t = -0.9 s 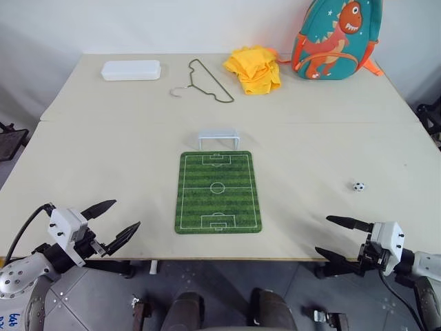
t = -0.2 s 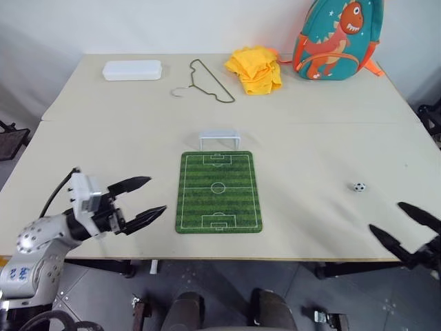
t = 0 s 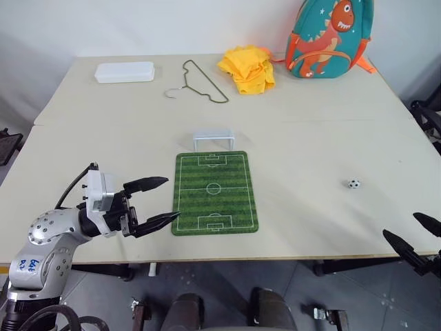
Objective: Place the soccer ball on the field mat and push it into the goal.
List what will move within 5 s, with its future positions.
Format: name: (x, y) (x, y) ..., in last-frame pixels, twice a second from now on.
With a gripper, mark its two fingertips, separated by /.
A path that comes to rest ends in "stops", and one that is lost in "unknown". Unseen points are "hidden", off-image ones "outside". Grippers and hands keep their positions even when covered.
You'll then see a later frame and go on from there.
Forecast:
small black and white soccer ball: (354, 184) (351, 183) (351, 183) (337, 180) (302, 179) (234, 213) (207, 224) (206, 221) stops
left gripper: (169, 179)/(181, 212) (164, 183)/(176, 217) (165, 183)/(177, 218) (162, 188)/(174, 223) (158, 195)/(170, 230) (147, 214)/(161, 248) (144, 220)/(159, 253) (144, 218)/(160, 251) (144, 217)/(160, 250) (145, 217)/(160, 250) (139, 222)/(155, 255)
right gripper: (413, 214)/(382, 230) (391, 175)/(365, 190) (354, 173)/(334, 187) (335, 172)/(324, 183) (294, 174)/(292, 183) (225, 208)/(226, 220) (198, 220)/(199, 232) (199, 215)/(201, 230) (205, 208)/(209, 232) (216, 219)/(221, 243) (203, 229)/(205, 239)

